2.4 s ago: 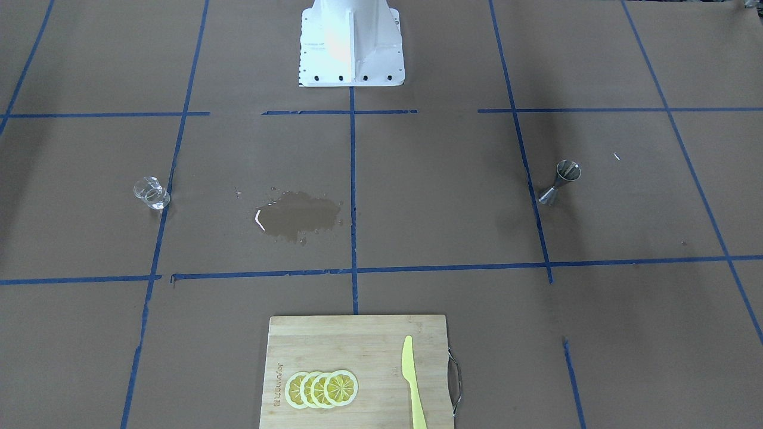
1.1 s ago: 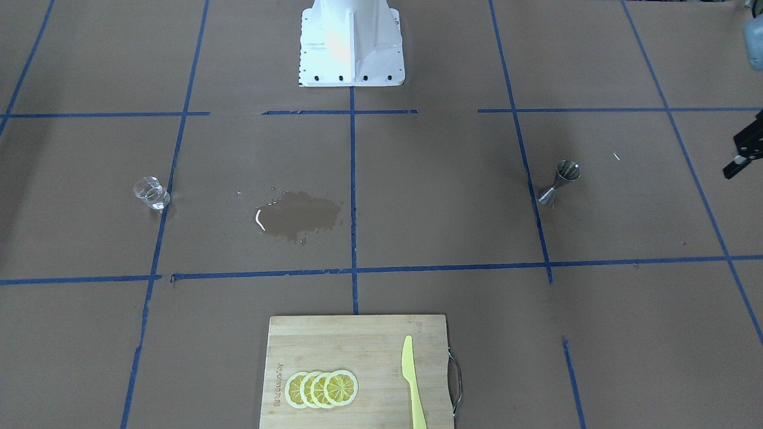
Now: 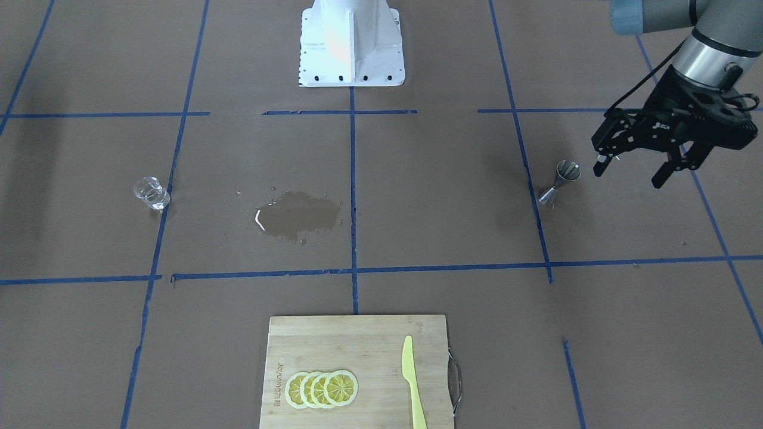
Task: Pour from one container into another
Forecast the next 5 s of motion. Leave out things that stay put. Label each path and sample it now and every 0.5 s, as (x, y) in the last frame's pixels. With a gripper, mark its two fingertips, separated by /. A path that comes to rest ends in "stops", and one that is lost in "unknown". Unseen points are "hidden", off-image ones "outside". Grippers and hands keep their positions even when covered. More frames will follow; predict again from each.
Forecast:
robot's left gripper: (653, 185)/(599, 174) (602, 123)/(555, 119) (553, 106)/(513, 110) (566, 105)/(530, 116) (565, 131)/(533, 143) (556, 152)/(524, 163) (578, 167)/(546, 181) (577, 177)/(545, 191) (575, 182)/(546, 194) (575, 186)/(551, 197) (570, 192)/(552, 199)
robot's right gripper: outside outside outside outside outside outside outside (6, 129)/outside (35, 129)/outside (59, 123)/(9, 121) (63, 122)/(13, 121)

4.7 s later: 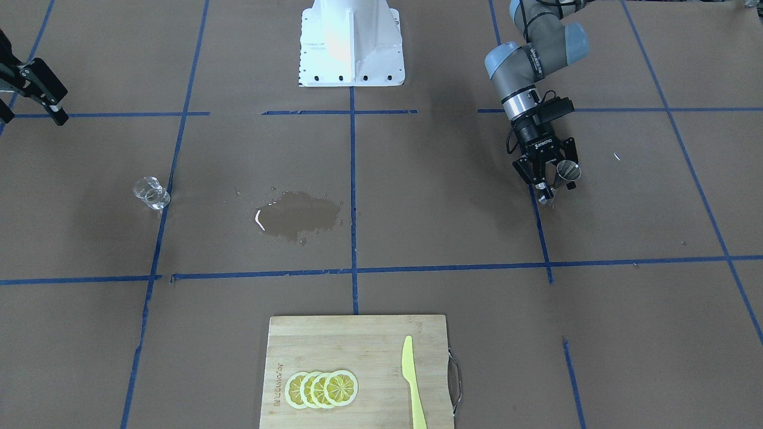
steel jigger: (559, 182) (555, 180) (551, 177) (547, 174) (514, 165) (484, 159) (463, 157) (446, 155) (445, 156) (439, 154) (426, 150)
robot's left gripper: (572, 189)/(551, 198) (570, 192)/(554, 200) (569, 195)/(561, 198) (557, 191)/(549, 194) (513, 189)/(503, 190) (478, 178)/(466, 177) (454, 179)/(442, 177) (447, 181)/(435, 179) (447, 183)/(434, 181) (444, 182)/(432, 179) (428, 175)/(417, 171)
robot's right gripper: (62, 122)/(12, 121) (65, 122)/(15, 120) (70, 118)/(20, 117) (75, 114)/(24, 114) (82, 105)/(29, 107) (94, 114)/(38, 115) (135, 122)/(83, 121) (166, 125)/(121, 124) (167, 142)/(120, 140) (161, 158)/(113, 154) (169, 166)/(123, 162)

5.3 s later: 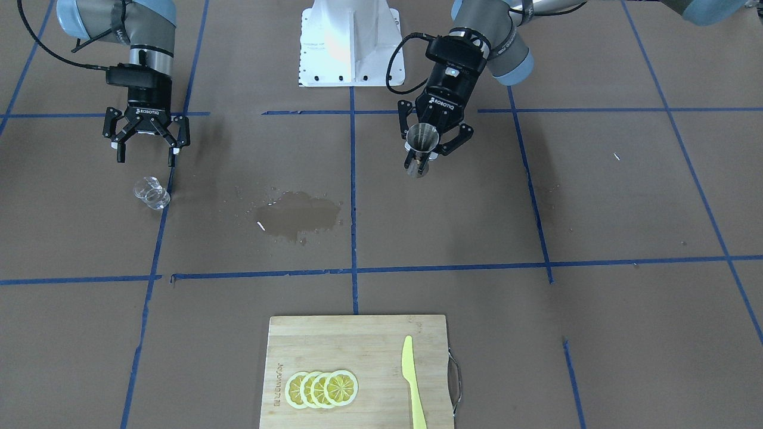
robot's right gripper: (170, 168)/(124, 163) (187, 176)/(142, 173) (183, 183)/(140, 181) (176, 188)/(132, 185) (173, 191)/(129, 188) (170, 195)/(126, 191) (169, 197)/(125, 193) (171, 197)/(127, 193) (170, 199)/(127, 195) (170, 200)/(128, 196) (169, 201)/(132, 198)

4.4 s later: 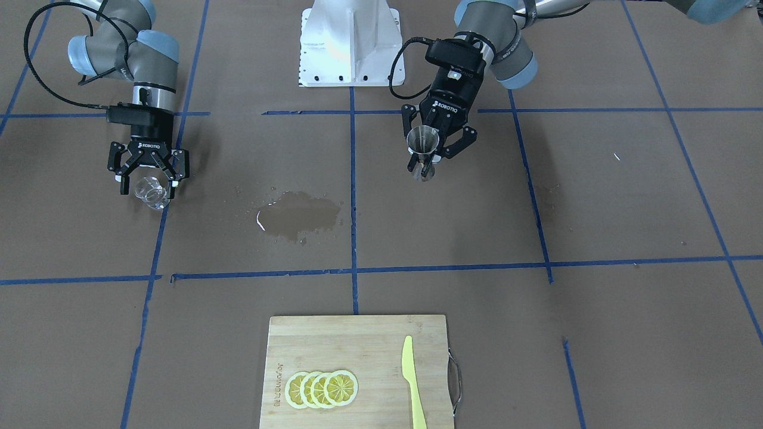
steel jigger: (422, 151) (422, 151) (422, 151) (422, 151) (422, 151) (422, 151) (418, 153) (413, 155) (401, 153) (385, 147) (370, 145)
small clear glass measuring cup: (151, 193) (151, 193) (151, 193) (152, 192) (153, 192) (154, 191) (184, 179) (218, 166) (243, 155) (262, 144) (274, 134)
robot's left gripper: (422, 177)/(411, 172) (422, 176)/(411, 172) (422, 177)/(411, 172) (422, 176)/(411, 172) (422, 176)/(411, 172) (421, 176)/(411, 172) (419, 175)/(408, 171) (412, 180)/(402, 175) (395, 172)/(386, 167) (381, 171)/(372, 166) (366, 166)/(357, 160)
robot's right gripper: (170, 200)/(127, 195) (169, 201)/(131, 197) (172, 204)/(135, 200) (171, 206)/(134, 202) (164, 209)/(140, 207) (167, 208)/(144, 207) (199, 199)/(174, 200) (239, 184)/(211, 188) (268, 173)/(240, 179) (284, 165)/(255, 171) (299, 149)/(271, 156)

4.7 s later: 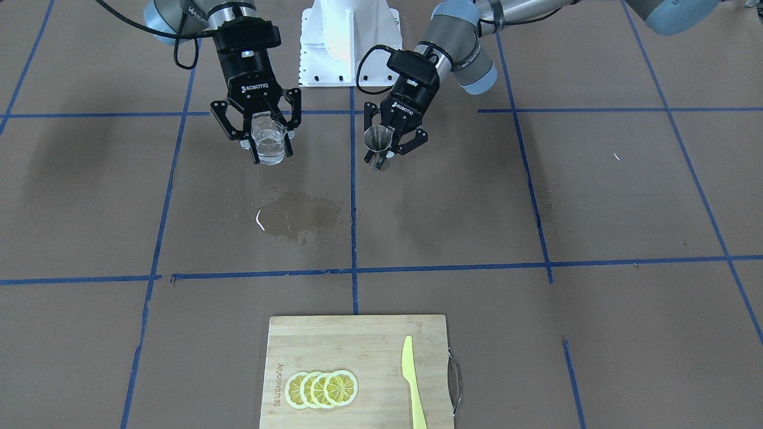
steel jigger: (379, 145) (365, 145) (351, 144) (342, 145) (335, 146) (327, 148) (325, 151) (323, 154) (320, 155) stops
small clear glass measuring cup: (269, 141) (277, 130) (284, 120) (285, 118) (283, 120) (282, 121) (280, 122) (278, 124) (276, 125) (273, 126) (270, 128)
robot's left gripper: (375, 169)/(366, 164) (360, 165)/(351, 160) (347, 168)/(338, 162) (334, 169)/(325, 163) (329, 169)/(320, 163) (325, 171)/(316, 165) (321, 170)/(312, 165) (321, 176)/(312, 170) (317, 179)/(308, 173) (314, 178)/(305, 173) (310, 179)/(301, 173)
robot's right gripper: (289, 158)/(260, 165) (305, 144)/(277, 150) (305, 136)/(277, 142) (303, 138)/(276, 144) (301, 140)/(274, 145) (298, 143)/(272, 147) (295, 145)/(269, 148) (295, 145)/(269, 148) (290, 148)/(264, 150) (284, 152)/(259, 153) (285, 152)/(260, 153)

